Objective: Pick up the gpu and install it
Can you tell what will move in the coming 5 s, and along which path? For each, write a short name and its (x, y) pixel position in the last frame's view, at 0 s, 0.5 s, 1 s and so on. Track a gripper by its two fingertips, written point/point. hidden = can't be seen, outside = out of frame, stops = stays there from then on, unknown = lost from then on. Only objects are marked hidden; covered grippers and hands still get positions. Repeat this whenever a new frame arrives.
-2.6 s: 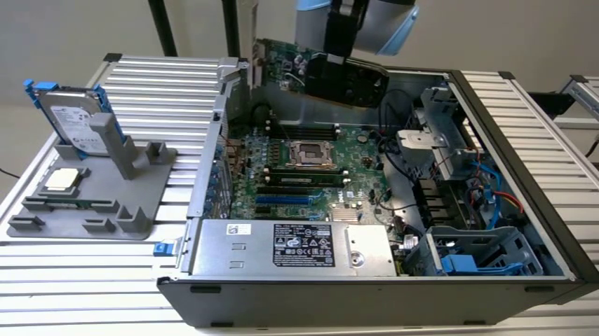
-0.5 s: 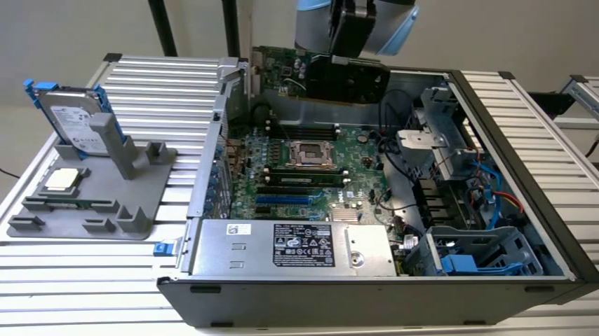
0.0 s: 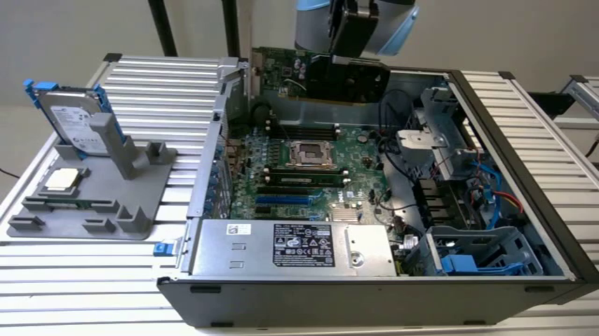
graphics card with black fan: (318, 75) (318, 75) (318, 76) (318, 77) (318, 78) (317, 79) (317, 82) (316, 84) stops

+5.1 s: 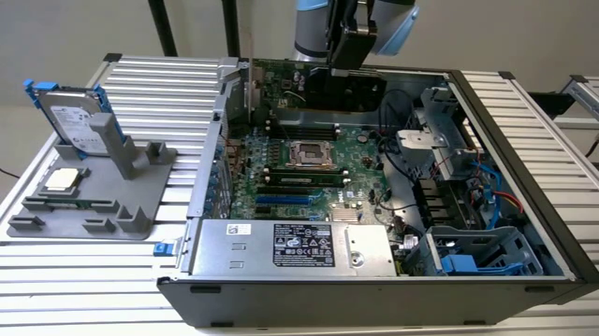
graphics card with black fan: (315, 87) (315, 88) (315, 89) (315, 90) (315, 92) (315, 94) (315, 95) (314, 96) (315, 98) (316, 100) (317, 103)
gripper: (332, 86)/(332, 86) (332, 88)/(332, 88) (331, 89)/(331, 89) (331, 90)/(331, 90) (331, 92)/(331, 92) (330, 93)/(330, 93) (330, 95)/(330, 95) (330, 97)/(330, 97) (330, 98)/(330, 98) (330, 100)/(330, 100) (332, 103)/(332, 103)

